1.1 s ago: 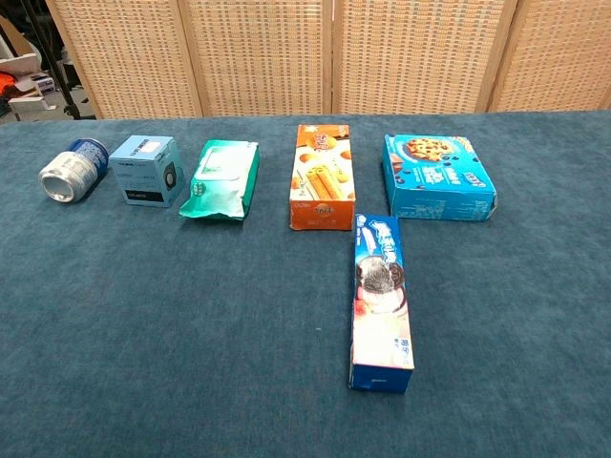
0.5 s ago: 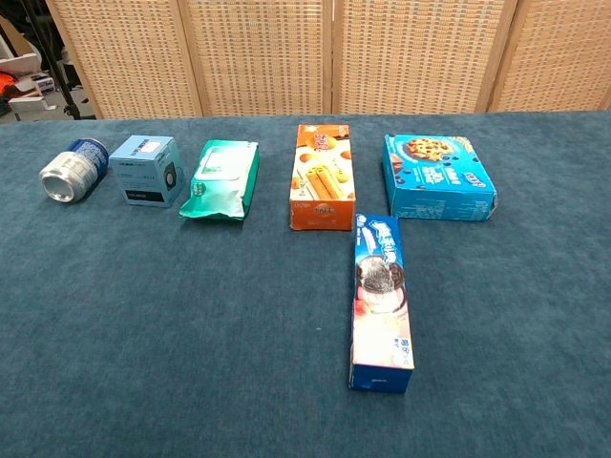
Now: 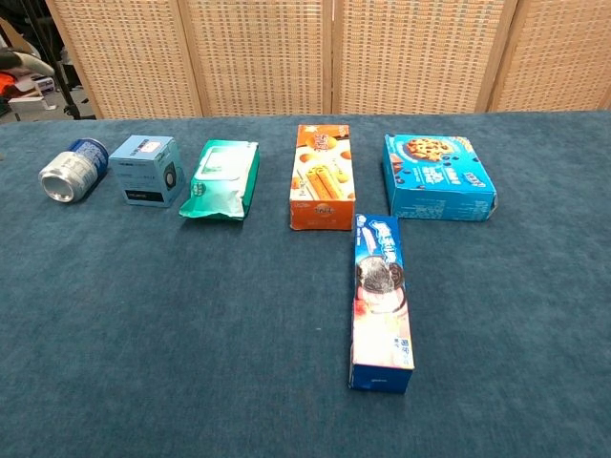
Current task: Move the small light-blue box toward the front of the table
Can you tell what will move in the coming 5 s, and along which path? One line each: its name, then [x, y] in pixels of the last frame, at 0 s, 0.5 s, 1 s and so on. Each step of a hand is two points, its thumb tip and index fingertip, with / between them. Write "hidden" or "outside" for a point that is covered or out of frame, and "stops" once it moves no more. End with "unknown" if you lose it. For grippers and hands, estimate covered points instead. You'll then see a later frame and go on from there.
small light-blue speaker box: [147, 171] [147, 171] [145, 170] [130, 164] [67, 191] [16, 250] [21, 264] [21, 258] [28, 214] [55, 204] [72, 274]
five-fingered robot hand: [2, 157]/[53, 73] [102, 176]/[145, 107] [132, 185]/[172, 123] [124, 181]/[151, 126] [56, 210]/[87, 147] [0, 272]/[40, 200] [0, 287]/[56, 205] [0, 277]/[49, 202] [3, 234]/[34, 173] [25, 221]/[54, 161] [44, 280]/[82, 206]

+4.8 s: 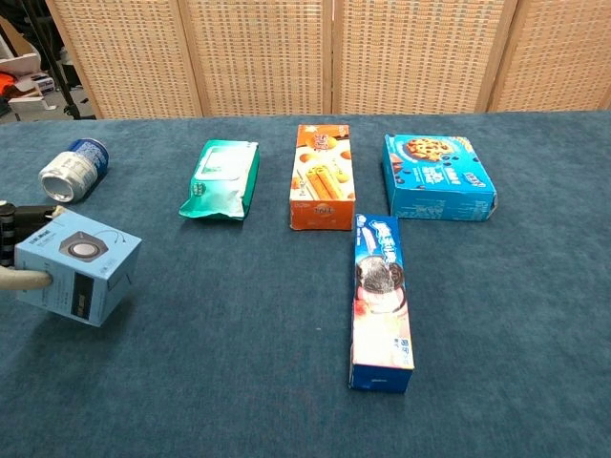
small light-blue speaker box: [78, 266] [63, 285] [63, 285] [63, 285] [63, 285] [66, 272] [97, 225] [84, 229] [93, 264] [96, 281] [95, 283]
five-fingered robot hand: [52, 280]/[84, 220] [32, 281]/[79, 185] [17, 304]/[95, 203] [30, 320]/[120, 219] [51, 318]/[124, 242] [55, 304]/[111, 244] [89, 250]/[121, 185] [70, 241]/[97, 184] [77, 276]/[110, 217] [57, 276]/[105, 198] outside

